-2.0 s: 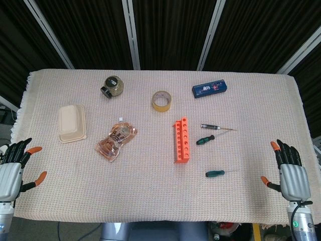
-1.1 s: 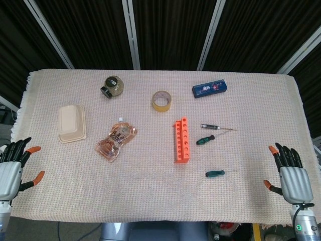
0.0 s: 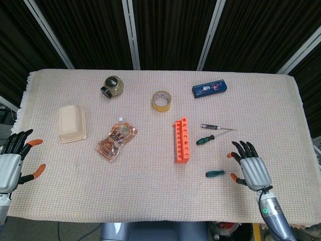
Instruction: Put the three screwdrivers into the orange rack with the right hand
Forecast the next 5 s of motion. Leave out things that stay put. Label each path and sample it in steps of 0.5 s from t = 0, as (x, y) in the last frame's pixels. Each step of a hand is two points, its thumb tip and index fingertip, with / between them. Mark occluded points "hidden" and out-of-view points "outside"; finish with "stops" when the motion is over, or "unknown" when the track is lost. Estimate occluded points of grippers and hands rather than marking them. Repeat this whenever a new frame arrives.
teal-handled screwdriver: (220, 173) (220, 173) (218, 173) (217, 172) (216, 173) (216, 172) (209, 162) (200, 152) (192, 147) (188, 146) (189, 148)
left robot hand: (45, 165)/(43, 141) (48, 161)/(47, 137) (48, 159)/(47, 135) (47, 159)/(46, 135) (48, 159)/(46, 136) (47, 159)/(45, 136) (50, 160)/(50, 137) (53, 161)/(53, 138) stops
right robot hand: (231, 174)/(228, 156) (225, 177)/(220, 163) (218, 178)/(213, 166) (213, 178)/(207, 167) (211, 179)/(205, 169) (210, 180)/(205, 171) (204, 167)/(203, 159) (200, 155)/(199, 146) (196, 146)/(196, 137) (191, 148)/(190, 139) (191, 149)/(190, 140)

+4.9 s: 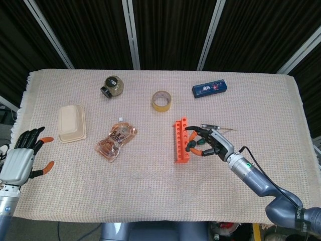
teal-handled screwdriver: (189, 148) (190, 148) (192, 148) (192, 149) (191, 152) stops
right robot hand: (191, 149)/(190, 141) (192, 149)/(191, 140) (194, 149)/(193, 140) (194, 149)/(193, 141) (192, 153)/(191, 145) (191, 156)/(189, 148) (190, 157)/(187, 148) (190, 156)/(185, 145) (192, 158)/(186, 129) (210, 136)/(206, 116) (213, 135)/(207, 119)

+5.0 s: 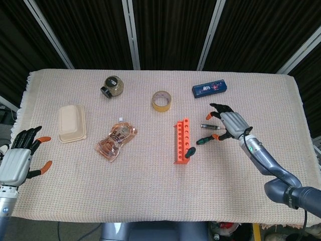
green and black screwdriver: (210, 138) (210, 138) (210, 138) (210, 138) (214, 141) (221, 139) (221, 138) (222, 138) (222, 139) (221, 139) (218, 138)
right robot hand: (213, 135)/(207, 119) (208, 139)/(200, 126) (207, 143)/(200, 132) (209, 146)/(202, 136) (212, 146)/(207, 140) (224, 140)/(220, 132) (222, 141)/(217, 133) (218, 142)/(213, 133) (216, 144)/(211, 134) (217, 144)/(212, 136) (215, 143)/(213, 135)

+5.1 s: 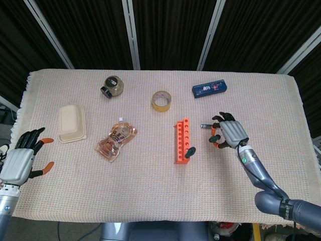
green and black screwdriver: (217, 138) (212, 135) (208, 131) (198, 130) (194, 129) (193, 131) (191, 134) (189, 136) stops
left robot hand: (53, 162)/(53, 140) (60, 165)/(62, 142) (61, 165)/(62, 143) (60, 165)/(62, 143) (59, 165)/(60, 143) (58, 165)/(59, 143) stops
right robot hand: (214, 143)/(213, 135) (211, 139)/(213, 130) (209, 133)/(210, 125) (199, 132)/(200, 123) (195, 131)/(195, 122) (194, 133)/(194, 124) (192, 136)/(192, 127) (190, 138)/(189, 128) (187, 138)/(184, 124) (194, 129)/(190, 112) (208, 119)/(205, 103)

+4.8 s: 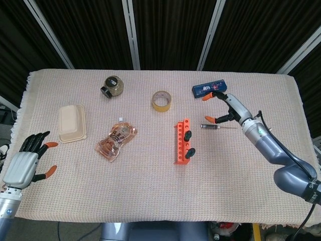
black and silver screwdriver: (216, 128) (216, 128) (216, 128) (216, 128) (216, 128) (216, 128) (216, 128) (216, 126) (225, 126) (233, 126) (233, 126)
right robot hand: (205, 117)/(203, 99) (212, 123)/(208, 108) (207, 127)/(203, 114) (210, 126)/(206, 113) (211, 128)/(208, 116) (211, 130)/(207, 119) (210, 131)/(206, 121) (210, 130)/(207, 123) (220, 131)/(217, 124) (228, 132)/(224, 124) (225, 132)/(217, 123)

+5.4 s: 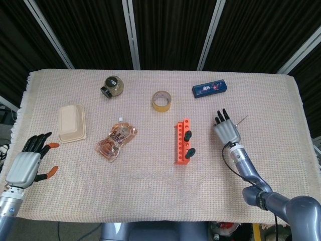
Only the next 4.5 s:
right robot hand: (223, 134)/(214, 126) (226, 133)/(218, 125) (228, 134)/(221, 127) (228, 133)/(221, 126) (228, 133)/(221, 126) (228, 133)/(222, 126) (228, 133)/(222, 126) (227, 132)/(222, 125) stops

